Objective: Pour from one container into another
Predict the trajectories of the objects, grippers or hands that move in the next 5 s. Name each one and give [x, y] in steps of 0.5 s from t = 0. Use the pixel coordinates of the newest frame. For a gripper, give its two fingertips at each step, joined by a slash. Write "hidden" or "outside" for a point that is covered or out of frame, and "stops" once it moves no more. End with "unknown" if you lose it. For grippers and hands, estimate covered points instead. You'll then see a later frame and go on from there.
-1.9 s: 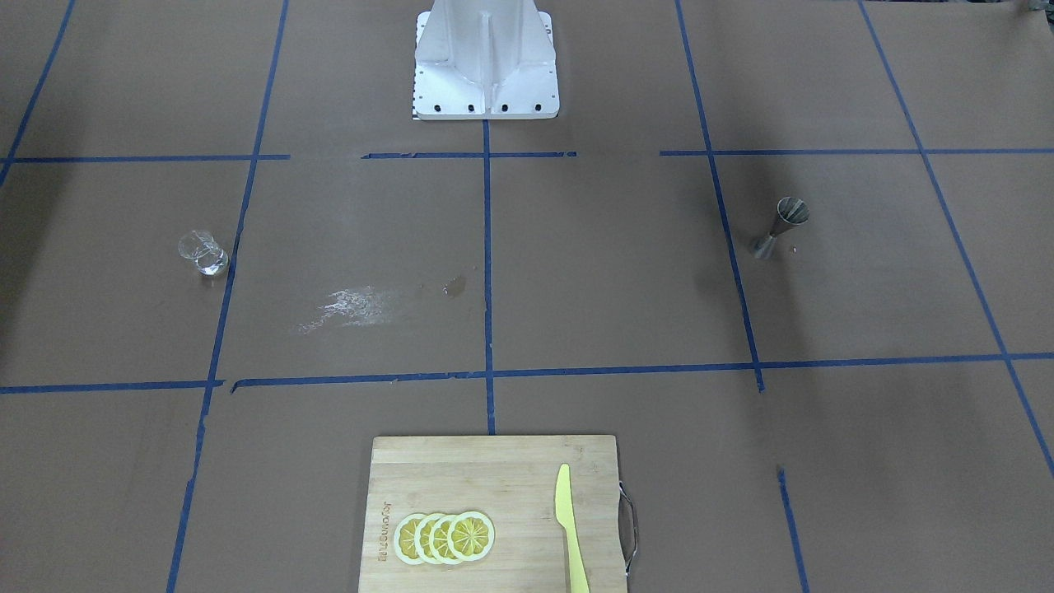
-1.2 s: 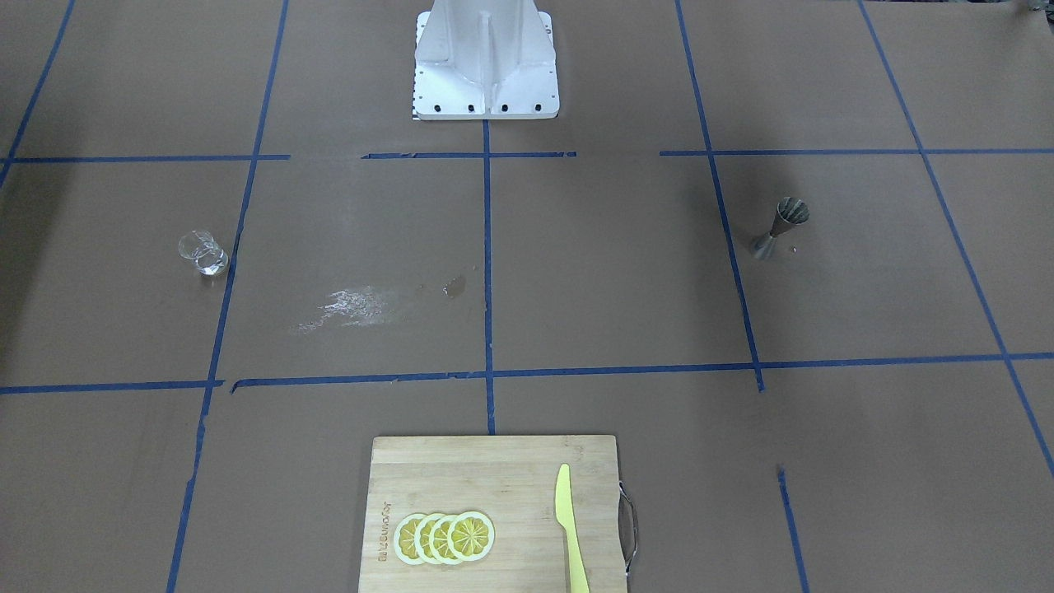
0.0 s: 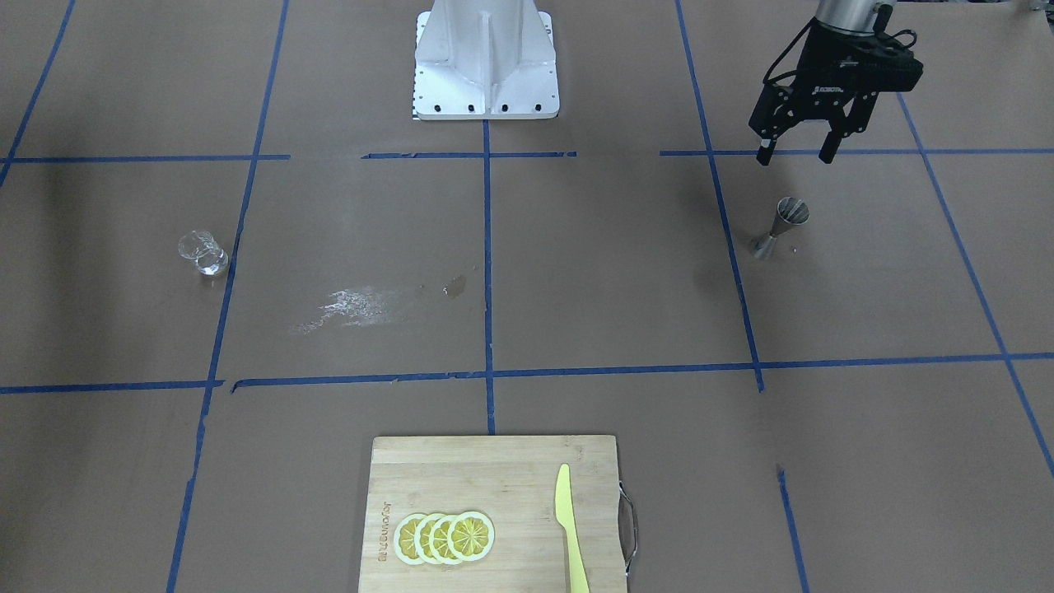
steel double-cone jigger: [779, 227] [779, 227] [779, 227] [779, 227] [779, 227] [779, 227] [779, 227] [779, 227] [781, 227] [779, 225] [759, 212]
robot's left gripper: [824, 163]/[766, 164] [788, 155]/[738, 163] [809, 174]/[760, 185] [803, 198]/[755, 211] [803, 213]/[756, 225] [801, 219]/[754, 232] [795, 227]/[751, 240] [796, 232]/[757, 244] [797, 236]/[763, 247] [784, 242]/[773, 246] [761, 231]/[749, 234]
robot's right gripper: outside outside [88, 97]/[11, 95] [121, 97]/[47, 98] [115, 100]/[40, 104] [131, 111]/[56, 112] [156, 118]/[82, 118] [166, 120]/[93, 120] [166, 121]/[94, 121] [166, 122]/[93, 121] [169, 140]/[95, 138]

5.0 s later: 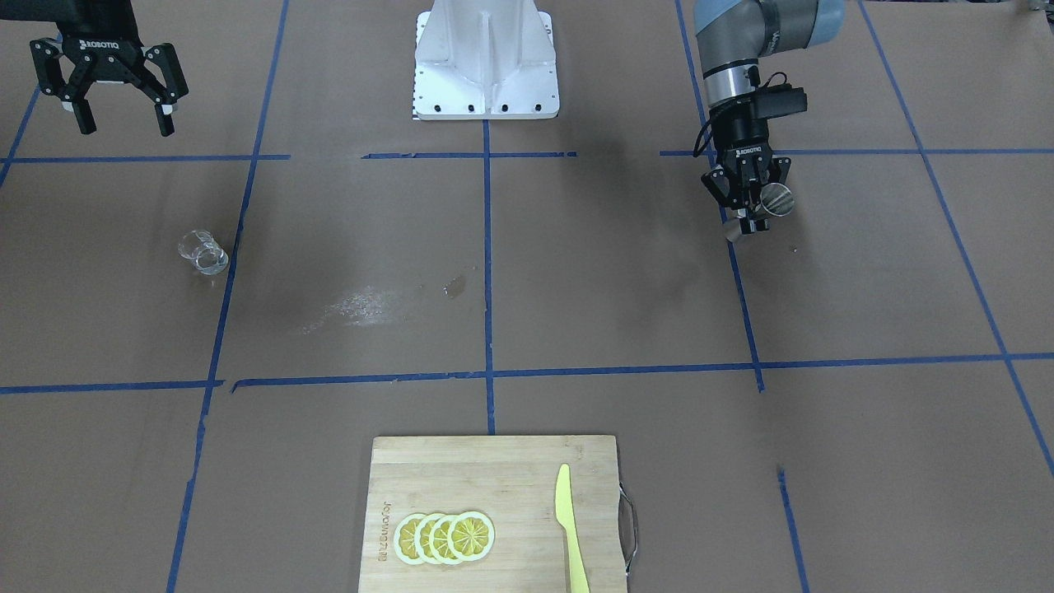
steel double-cone jigger: [759, 212] [748, 212] [738, 210] [730, 209] [723, 208] [721, 209] stops
robot's left gripper: [762, 231]/[750, 234] [742, 232]/[730, 233] [736, 234]/[724, 233] [735, 236]/[721, 234] [719, 235]/[705, 233] [716, 235]/[702, 233] [717, 238]/[703, 236] stops
robot's right gripper: [168, 139]/[95, 137] [189, 172]/[122, 173] [197, 181]/[132, 184] [210, 193]/[150, 201] [237, 214]/[177, 222] [231, 228]/[170, 234] [233, 242]/[171, 247] [232, 257]/[169, 260] [232, 260]/[170, 263] [241, 264]/[183, 268] [239, 268]/[191, 272]

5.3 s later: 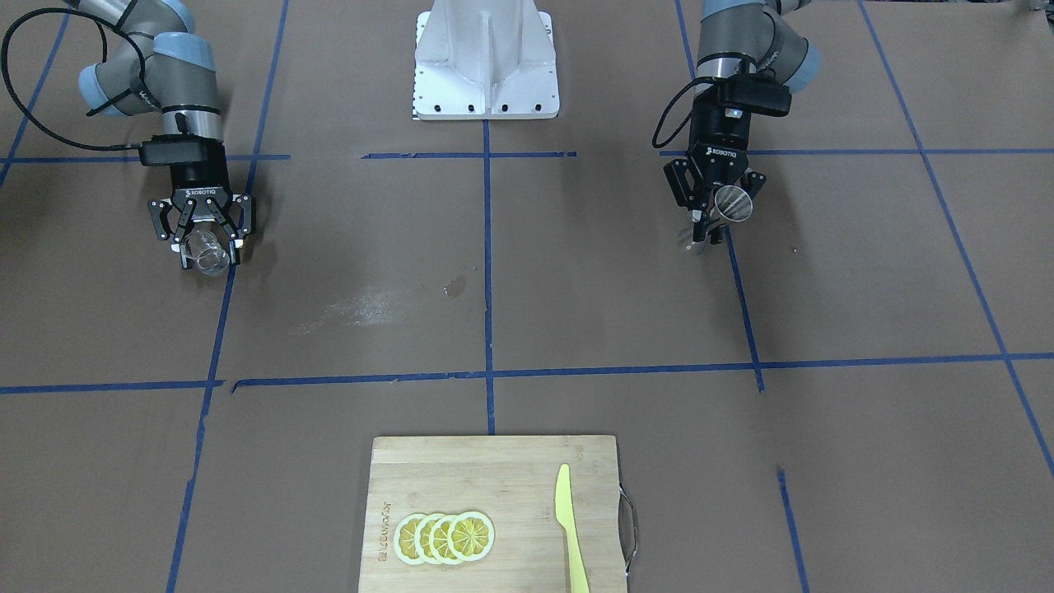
clear glass measuring cup: [208, 254] [187, 260] [166, 266] [185, 274] [216, 284] [246, 277] [277, 258] [307, 239] [336, 226] [353, 221] [365, 219]
steel double-cone jigger: [718, 216] [703, 220] [688, 223] [628, 222] [556, 220] [514, 222] [494, 227] [473, 233] [459, 240] [452, 242] [448, 242]
robot's left gripper: [714, 244]/[701, 242] [709, 244]/[695, 242] [693, 248]/[679, 245] [614, 254]/[600, 251] [546, 252]/[532, 248] [500, 247]/[487, 242] [482, 249]/[469, 244] [471, 256]/[459, 250] [463, 265]/[451, 259] [455, 267]/[443, 260] [453, 266]/[441, 259]
robot's right gripper: [237, 269]/[190, 272] [225, 273]/[192, 276] [190, 284]/[154, 290] [183, 299]/[144, 309] [232, 310]/[194, 323] [278, 297]/[239, 312] [310, 278]/[272, 294] [333, 255]/[298, 273] [365, 244]/[333, 261] [389, 236]/[360, 253] [407, 233]/[381, 248]

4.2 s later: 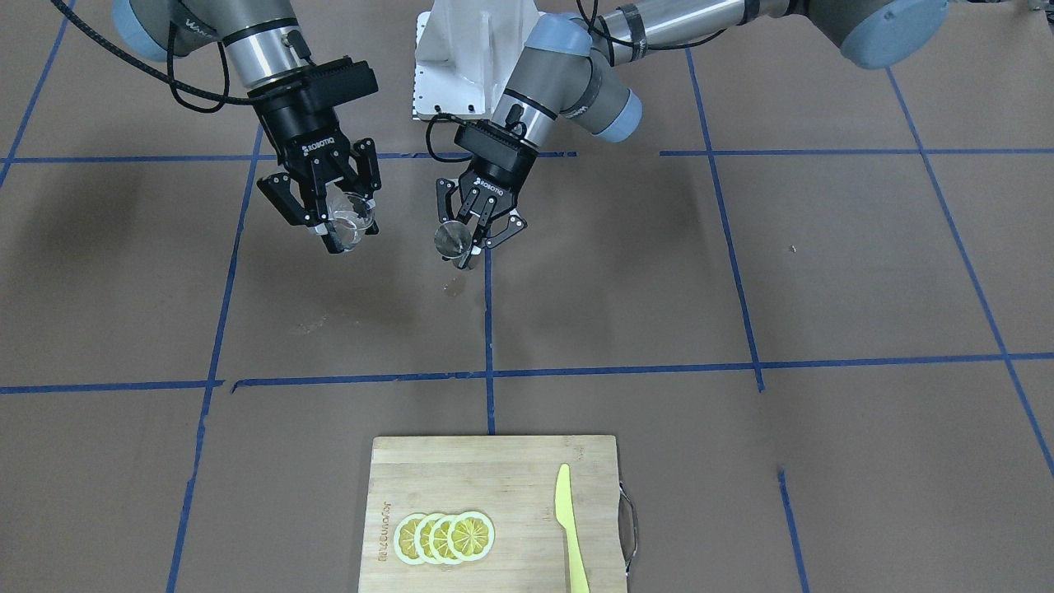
clear glass measuring cup: [344, 222] [357, 220] [369, 218] [381, 216] [384, 223] [386, 230] [389, 231] stops
robot's right gripper: [374, 241]/[342, 258] [395, 235]/[367, 251] [407, 234]/[382, 248] [404, 237]/[379, 251] [403, 244]/[380, 257] [406, 253]/[384, 265] [409, 255]/[390, 266] [412, 251]/[397, 260] [411, 249]/[400, 256] stops

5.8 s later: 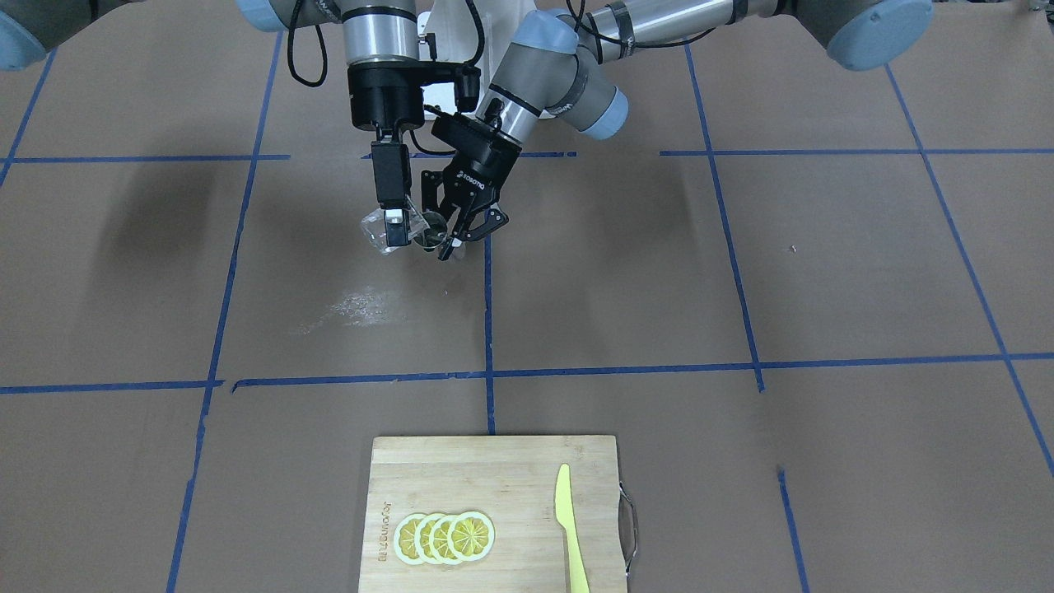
clear glass measuring cup: [392, 227] [397, 225] [403, 222] [405, 218] [405, 213] [395, 211] [348, 211] [289, 211] [237, 215] [208, 230] [180, 242]
steel double-cone jigger: [436, 234] [436, 233] [435, 231] [435, 231] [435, 231] [439, 236] [471, 241] [514, 245] [576, 253] [695, 269] [783, 267]
robot's left gripper: [440, 258]/[429, 251] [439, 257]/[428, 250] [438, 256]/[427, 249] [437, 254]/[426, 247] [437, 254]/[426, 247] [441, 260]/[429, 253] [447, 265]/[436, 258] [479, 263]/[467, 256] [571, 285]/[556, 279] [691, 300]/[676, 298] [797, 285]/[782, 285]
robot's right gripper: [403, 252]/[400, 254] [406, 251]/[404, 253] [415, 246]/[412, 248] [420, 242]/[412, 244] [420, 240]/[406, 242] [418, 239]/[393, 244] [380, 229]/[341, 234] [308, 237]/[262, 243] [266, 243]/[221, 250] [234, 256]/[195, 261] [190, 270]/[151, 271]

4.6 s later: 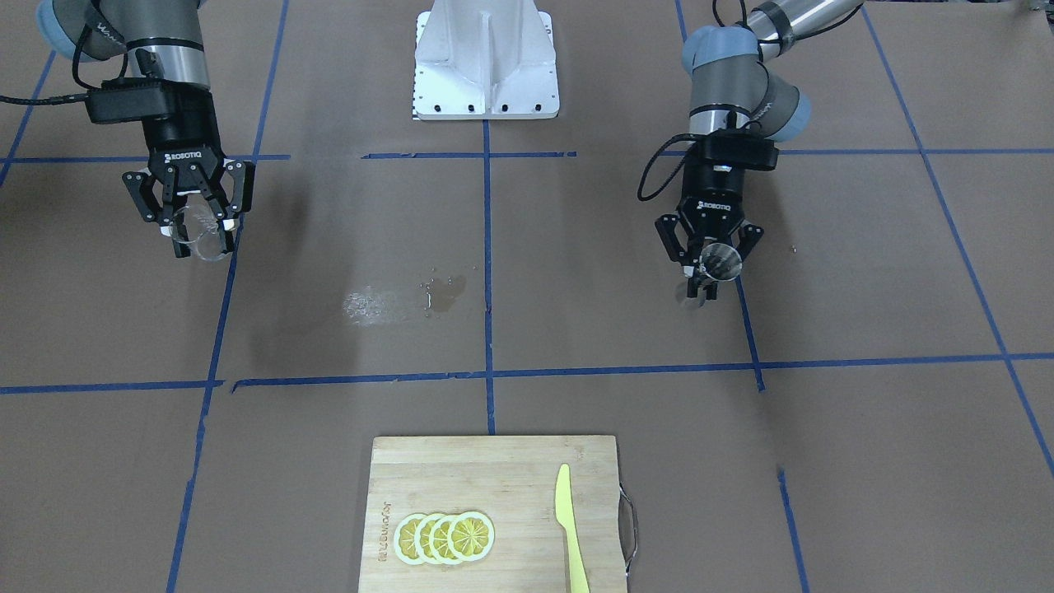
clear glass measuring cup: [204, 232] [176, 243] [165, 253] [166, 262] [166, 270] [164, 273] [162, 275] [163, 273] [166, 271] [171, 269] [176, 267]
steel double-cone jigger: [711, 272] [795, 266] [819, 263] [805, 262] [793, 262] [786, 260] [780, 259] stops
robot's left gripper: [706, 300]/[691, 298] [807, 284]/[793, 284] [827, 292]/[815, 293] [809, 289]/[797, 290] [792, 283]/[779, 284] [783, 280]/[771, 281] [777, 278]/[765, 279] [782, 277]/[756, 278] [786, 274]/[751, 276] [790, 260]/[736, 260] [799, 237]/[745, 235]
robot's right gripper: [225, 259]/[186, 262] [189, 271]/[150, 272] [182, 285]/[145, 285] [182, 294]/[146, 294] [185, 297]/[149, 298] [181, 303]/[145, 303] [180, 302]/[144, 302] [183, 300]/[148, 300] [184, 297]/[148, 297] [189, 294]/[153, 294] [194, 292]/[160, 292]

